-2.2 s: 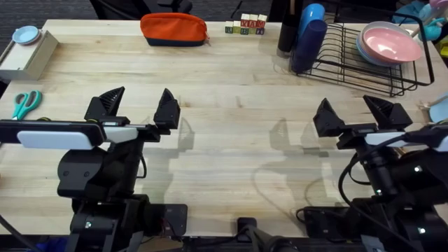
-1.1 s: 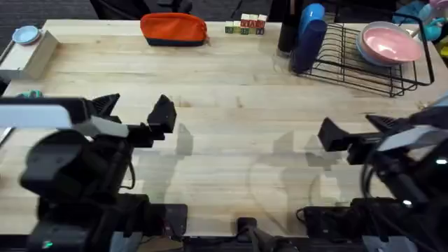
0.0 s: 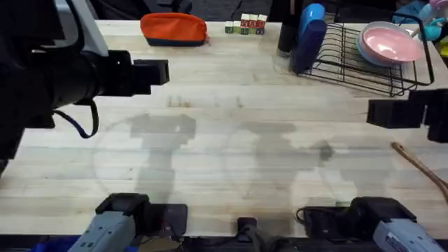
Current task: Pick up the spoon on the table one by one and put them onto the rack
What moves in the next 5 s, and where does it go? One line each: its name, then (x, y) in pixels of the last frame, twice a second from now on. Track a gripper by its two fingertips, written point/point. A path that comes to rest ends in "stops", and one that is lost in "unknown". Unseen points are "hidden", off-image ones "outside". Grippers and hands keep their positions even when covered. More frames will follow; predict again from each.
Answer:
robot's right gripper: (376, 105)/(432, 105) (427, 124)/outside outside outside outside outside outside outside (447, 169)/(441, 193) (444, 184)/(444, 184) (445, 182)/(445, 182)

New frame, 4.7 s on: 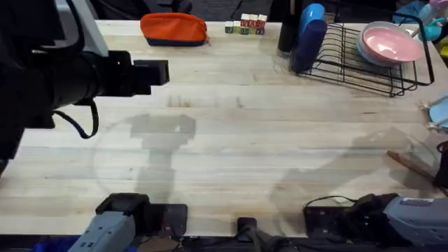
wooden spoon: (433, 180) (439, 162) (442, 121) (425, 52) (387, 11) (355, 3) (340, 3) hidden (297, 2) (295, 5) (294, 8)
robot's right gripper: (444, 184)/(444, 184) outside outside outside outside outside outside outside outside outside outside

